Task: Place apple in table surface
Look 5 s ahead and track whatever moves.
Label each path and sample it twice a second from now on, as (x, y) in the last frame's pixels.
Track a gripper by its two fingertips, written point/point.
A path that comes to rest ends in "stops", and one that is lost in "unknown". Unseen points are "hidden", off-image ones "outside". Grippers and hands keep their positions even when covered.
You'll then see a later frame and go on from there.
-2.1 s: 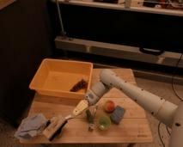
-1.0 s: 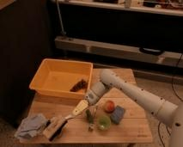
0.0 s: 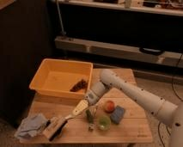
robot's right gripper: (80, 112)/(73, 117) (80, 112)/(73, 117) (86, 101)/(77, 108) (88, 98)/(79, 105) (88, 98)/(78, 105) (91, 97)/(80, 105) (107, 95)/(94, 106) (117, 97)/(104, 108) (117, 97)/(104, 108) (117, 97)/(104, 108) (114, 91)/(102, 106)

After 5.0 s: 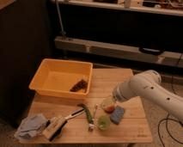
red apple: (109, 106) (109, 106) (109, 106) (109, 107) (109, 108) (108, 107) (109, 99) (112, 86) (111, 83) (108, 86) (104, 90)
robot's right gripper: (114, 91)/(102, 106) (108, 86)/(96, 100) (109, 91)/(98, 103) (114, 95)/(103, 106) (113, 101)/(104, 111) (108, 107)/(105, 110) (108, 99)/(108, 99) (110, 87)/(110, 88) (111, 84)/(110, 84) (105, 87)/(105, 88) (100, 88)/(100, 89)

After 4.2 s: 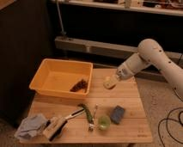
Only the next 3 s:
red apple: (110, 83) (106, 87) (102, 91) (99, 95) stops
robot's right gripper: (108, 86)/(108, 86) (103, 88)/(103, 88) (99, 90)/(98, 91) (100, 93)/(94, 98) (104, 91)/(94, 101) (103, 93)/(94, 102) (107, 89)/(96, 98)

